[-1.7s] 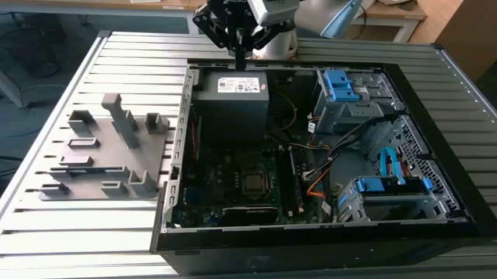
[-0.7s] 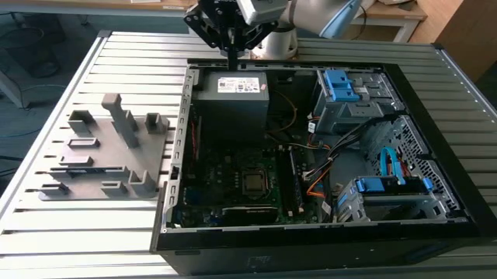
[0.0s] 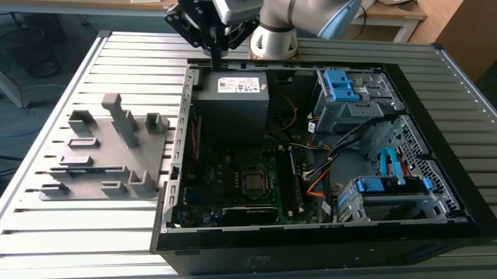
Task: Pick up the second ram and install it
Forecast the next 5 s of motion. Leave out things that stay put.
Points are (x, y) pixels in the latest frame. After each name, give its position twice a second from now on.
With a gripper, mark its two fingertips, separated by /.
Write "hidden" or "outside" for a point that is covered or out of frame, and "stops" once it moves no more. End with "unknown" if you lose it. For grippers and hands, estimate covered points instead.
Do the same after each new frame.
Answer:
gripper: (217, 68)/(217, 68) (208, 67)/(208, 67) (199, 67)/(199, 67) (192, 67)/(192, 67) (184, 67)/(184, 67) (176, 67)/(176, 67) (169, 67)/(168, 67) (158, 67)/(158, 67) (145, 68)/(145, 68) (136, 70)/(136, 70) (128, 72)/(128, 72)

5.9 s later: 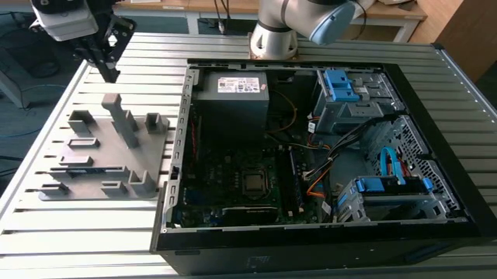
gripper: (113, 79)/(113, 79) (108, 82)/(108, 82) (103, 84)/(103, 84) (100, 86)/(100, 86) (96, 88)/(96, 88) (93, 91)/(93, 91) (91, 95)/(91, 95) (90, 100)/(90, 100) (89, 105)/(89, 105) (85, 112)/(85, 112) (83, 116)/(83, 116)

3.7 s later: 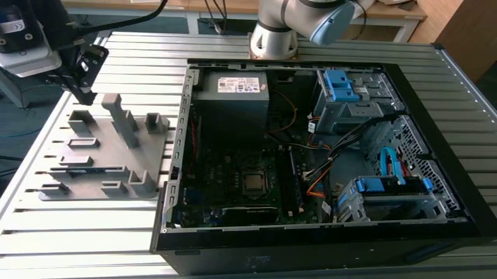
gripper: (90, 102)/(90, 102) (88, 108)/(88, 108) (84, 114)/(84, 114) (83, 117)/(83, 117) (83, 119)/(83, 119) (83, 121)/(83, 121) (83, 123)/(83, 123) (83, 125)/(83, 125) (82, 127)/(82, 127) (82, 128)/(82, 128) (82, 131)/(82, 131)

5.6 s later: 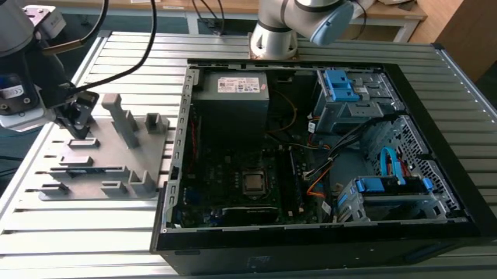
gripper: (83, 134)/(83, 134) (81, 138)/(81, 138) (79, 140)/(79, 140) (76, 142)/(76, 142) (75, 143)/(75, 143) (73, 145)/(73, 145) (75, 148)/(74, 148) (76, 150)/(76, 150) (78, 153)/(78, 153) (79, 154)/(79, 154) (80, 156)/(80, 156)

